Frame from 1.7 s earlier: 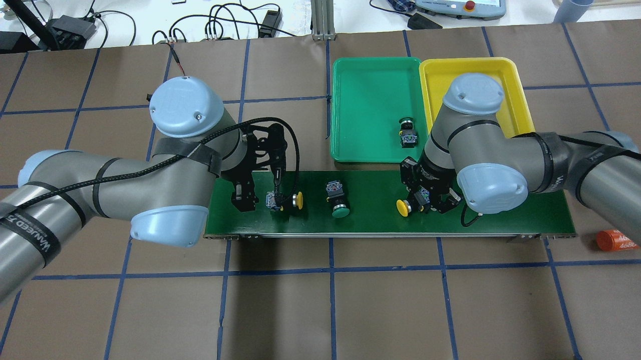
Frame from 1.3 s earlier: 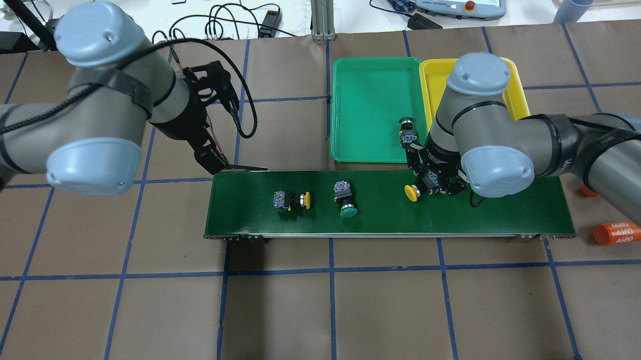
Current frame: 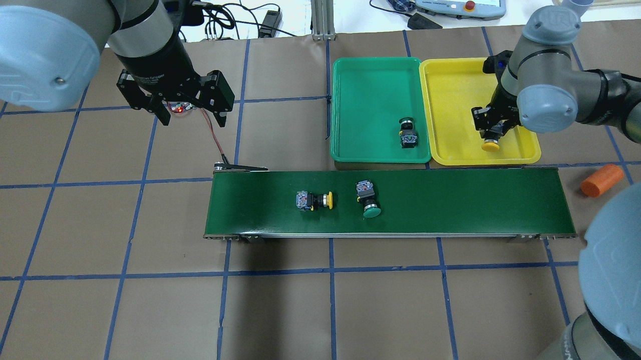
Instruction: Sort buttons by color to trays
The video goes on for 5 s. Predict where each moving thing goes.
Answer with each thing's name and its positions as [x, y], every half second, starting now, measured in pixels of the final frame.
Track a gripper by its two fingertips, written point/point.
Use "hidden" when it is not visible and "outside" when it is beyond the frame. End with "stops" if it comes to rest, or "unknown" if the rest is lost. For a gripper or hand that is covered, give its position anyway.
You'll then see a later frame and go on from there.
green push button: [368, 199] [377, 199] [386, 198] [396, 198] [404, 198] [413, 198] [422, 190] [431, 177] [440, 163] [434, 126] [404, 119]
yellow push button: [314, 201] [324, 201] [333, 201] [342, 201] [351, 201] [360, 200] [368, 200] [377, 200] [386, 200] [394, 200] [404, 200]
robot's left gripper: [171, 123]/[223, 124] [172, 125]/[223, 129] [148, 119]/[199, 115] [140, 114]/[193, 114] [129, 114]/[179, 109] [128, 119]/[179, 120] [124, 106]/[176, 106] [124, 102]/[176, 103] [122, 102]/[174, 103] [116, 105]/[170, 106] [110, 107]/[165, 108]
robot's right gripper: [484, 134]/[501, 133] [485, 132]/[500, 128] [478, 129]/[511, 121] [461, 139]/[497, 133] [429, 168]/[466, 163] [414, 190]/[452, 186] [409, 202]/[448, 200] [419, 207]/[442, 206] [433, 174]/[447, 173] [427, 133]/[441, 132] [399, 124]/[411, 124]

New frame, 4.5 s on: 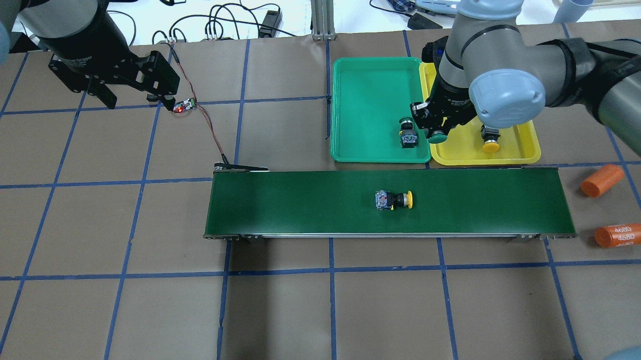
green push button: [437, 127] [407, 120] [387, 132] stops
yellow push button: [394, 200] [403, 200] [412, 200] [420, 200] [429, 200] [439, 200] [448, 200] [457, 200] [465, 201] [471, 201] [478, 183]
robot's right gripper: [429, 135]/[443, 134] [401, 124]/[414, 123] [383, 130]/[398, 129] [392, 128]/[427, 127] [426, 141]/[467, 149] [435, 164]/[472, 186] [446, 178]/[478, 205] [453, 187]/[484, 215] [454, 191]/[483, 217] [458, 193]/[483, 214] [474, 179]/[487, 187]

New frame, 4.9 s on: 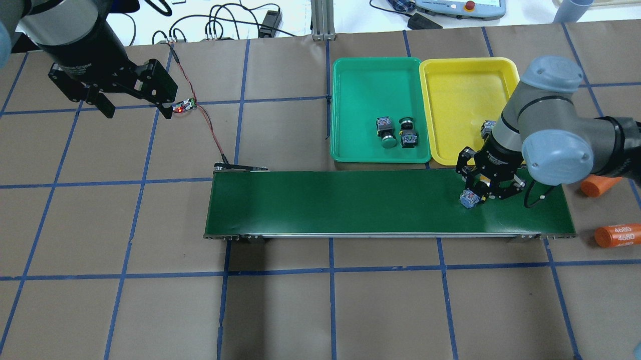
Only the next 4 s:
yellow push button: [476, 192] [483, 152] [477, 119] [462, 105] [457, 108] stops
robot's right gripper: [469, 185]/[484, 195] [480, 154]/[493, 161] [477, 107]/[489, 113] [454, 99]/[470, 105] [447, 91]/[481, 100] [443, 101]/[484, 107] [433, 128]/[484, 126] [459, 152]/[515, 147] [461, 158]/[517, 153]

